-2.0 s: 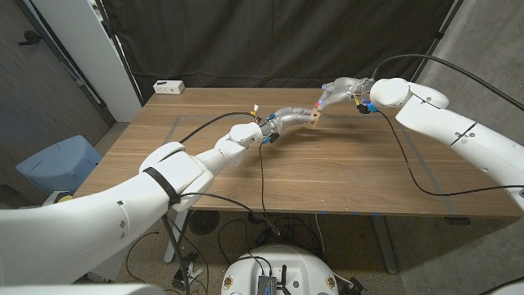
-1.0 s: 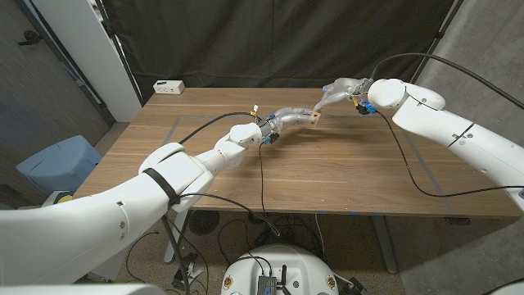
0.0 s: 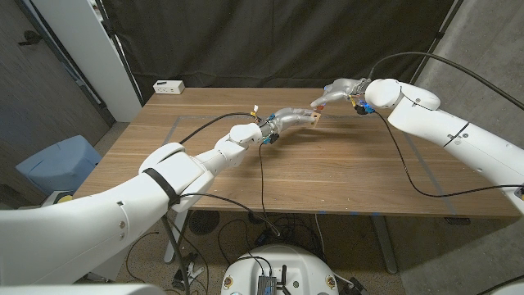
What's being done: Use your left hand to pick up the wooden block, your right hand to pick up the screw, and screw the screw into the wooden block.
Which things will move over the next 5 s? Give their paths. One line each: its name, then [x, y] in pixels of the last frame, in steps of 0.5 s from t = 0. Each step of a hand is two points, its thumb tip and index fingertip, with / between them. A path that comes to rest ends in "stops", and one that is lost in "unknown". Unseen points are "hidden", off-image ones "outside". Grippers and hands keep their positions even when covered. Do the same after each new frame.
right robot hand: [311, 105]/[322, 105] [313, 106]/[321, 104] [316, 107]/[321, 103] stops

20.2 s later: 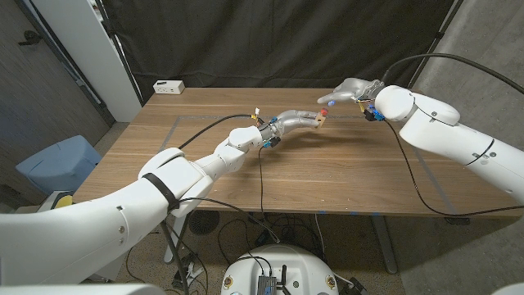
wooden block with holes: [319, 120] [319, 118] [318, 115] stops
red screw: [323, 112] [323, 110] [322, 106] [320, 104] stops
left robot hand: [318, 123]/[318, 115] [318, 122]/[316, 113] [316, 118]/[315, 110] stops
right robot hand: [318, 102]/[331, 103] [320, 96]/[331, 100] [324, 92]/[332, 98] [329, 89]/[334, 97] [334, 86]/[336, 97] [337, 86]/[337, 95] [339, 86]/[336, 94] [340, 86]/[334, 94] [338, 87]/[331, 95] [336, 88]/[328, 96] [334, 89]/[326, 97]

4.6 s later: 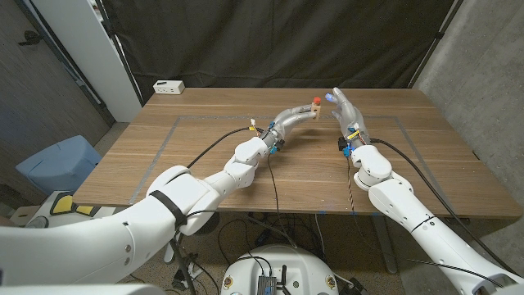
right robot hand: [335, 88]/[327, 97] [334, 89]/[325, 98] [333, 91]/[324, 99] [331, 92]/[323, 100] [330, 93]/[322, 102] [329, 95]/[321, 102] [328, 96]/[320, 104] [328, 96]/[320, 104] stops

